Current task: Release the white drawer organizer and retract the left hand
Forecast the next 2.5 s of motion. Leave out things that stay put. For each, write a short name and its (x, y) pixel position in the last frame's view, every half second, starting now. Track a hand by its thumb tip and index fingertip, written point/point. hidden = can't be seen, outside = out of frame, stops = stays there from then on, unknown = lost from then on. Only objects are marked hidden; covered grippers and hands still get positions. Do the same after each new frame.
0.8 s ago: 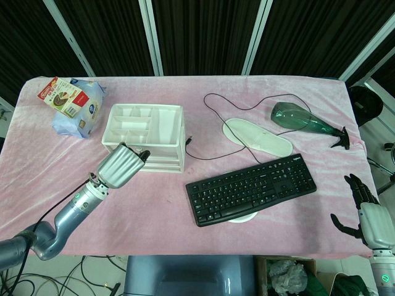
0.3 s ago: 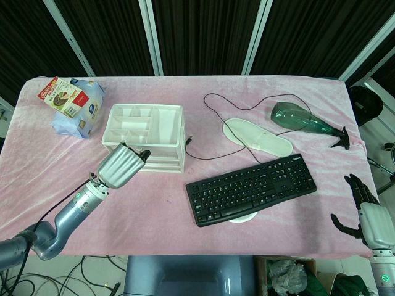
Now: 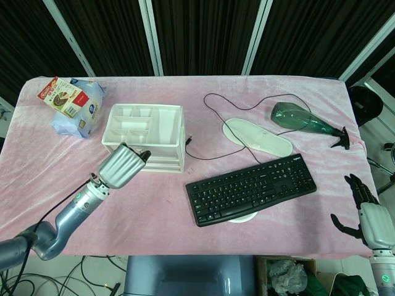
left robot hand: (148, 152)/(140, 154) (147, 152)/(139, 154) (144, 152)/(135, 154) (138, 152)/(126, 156) (121, 162)/(109, 159) (75, 203)/(74, 162)

